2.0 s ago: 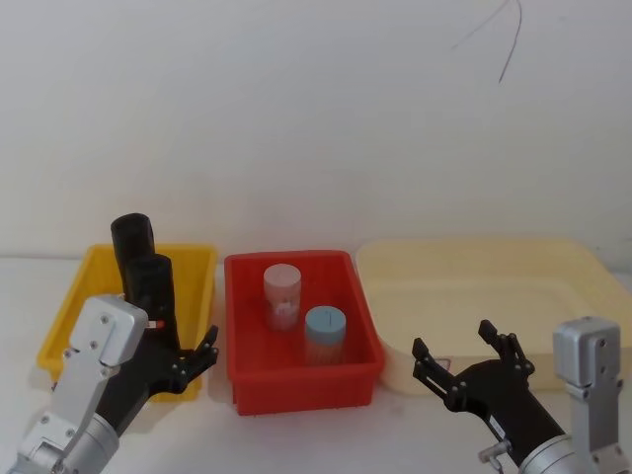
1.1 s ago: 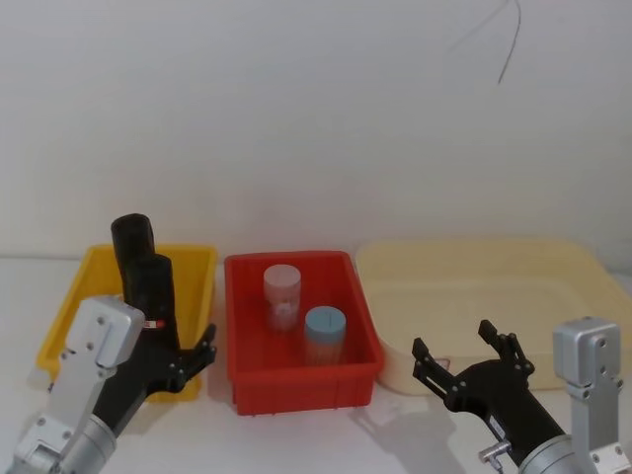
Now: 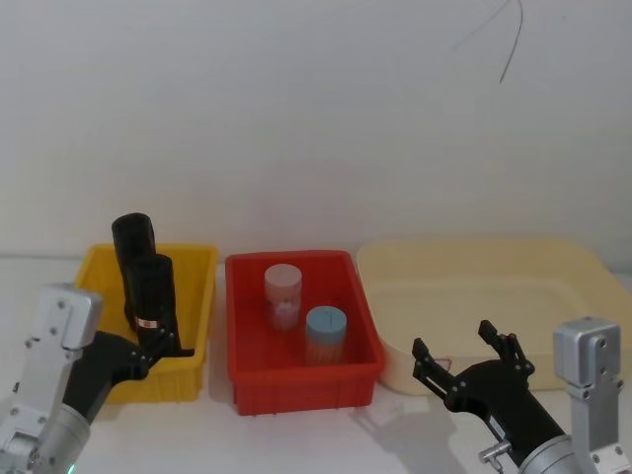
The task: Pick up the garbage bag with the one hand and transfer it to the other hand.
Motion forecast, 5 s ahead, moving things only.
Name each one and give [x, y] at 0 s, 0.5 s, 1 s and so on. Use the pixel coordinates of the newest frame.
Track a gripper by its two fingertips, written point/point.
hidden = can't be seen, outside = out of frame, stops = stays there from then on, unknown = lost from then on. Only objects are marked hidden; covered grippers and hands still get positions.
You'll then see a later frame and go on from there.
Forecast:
black garbage bag roll: [154, 309] [157, 308] [160, 307] [163, 306] [171, 273] [214, 243] [286, 241] [362, 261] [416, 284] [425, 290] [427, 291]
robot's left gripper: [99, 295]/[168, 316] [103, 282]/[169, 300] [125, 272]/[185, 288] [153, 270]/[187, 280] [160, 234]/[190, 243] [208, 194]/[236, 208] [287, 192]/[314, 210] [378, 215]/[403, 235] [421, 235]/[446, 255] [429, 240]/[454, 258] [431, 241]/[456, 259]
robot's right gripper: [415, 349]/[478, 329] [415, 349]/[478, 329] [415, 348]/[478, 329] [415, 349]/[478, 329] [415, 348]/[478, 329] [415, 348]/[478, 329] [415, 349]/[478, 329] [415, 349]/[478, 329] [415, 349]/[478, 329] [414, 348]/[477, 329] [399, 344]/[460, 321]

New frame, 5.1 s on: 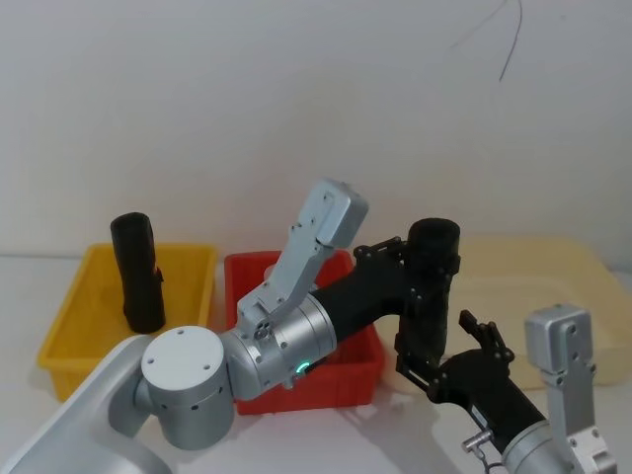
black garbage bag roll: [428, 291] [428, 291] [429, 291] [431, 285] [450, 273] [499, 266] [523, 299] stops
robot's left gripper: [432, 241]/[456, 259] [432, 241]/[457, 260] [432, 241]/[457, 260] [427, 237]/[464, 264] [417, 231]/[472, 272] [417, 231]/[472, 272] [410, 229]/[465, 270] [358, 226]/[416, 264] [292, 225]/[354, 258] [222, 227]/[288, 256] [167, 233]/[235, 259]
robot's right gripper: [397, 343]/[458, 320] [391, 332]/[451, 310] [391, 314]/[433, 301] [394, 302]/[424, 293] [413, 290]/[443, 282] [471, 272]/[500, 268] [504, 258]/[551, 252] [504, 223]/[564, 212] [450, 193]/[512, 176] [375, 228]/[434, 204] [330, 293]/[384, 264]

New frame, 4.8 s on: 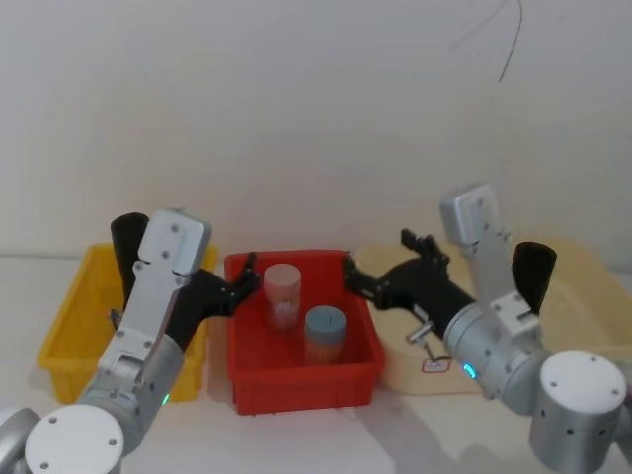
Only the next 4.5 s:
toothpick jar with blue lid: [325, 339] [325, 339] [325, 339] [325, 339] [325, 339] [325, 339] [323, 336] [336, 297] [389, 226] [438, 230]
robot's left gripper: [183, 231]/[251, 258] [153, 234]/[222, 260] [143, 235]/[213, 260] stops
robot's right gripper: [342, 268]/[398, 241] [325, 323]/[377, 294] [319, 340]/[369, 310] [309, 344]/[357, 313] [306, 344]/[352, 314] [299, 340]/[344, 311] [305, 332]/[335, 313] [319, 289]/[350, 273] [377, 212]/[411, 198] [423, 219]/[457, 206]

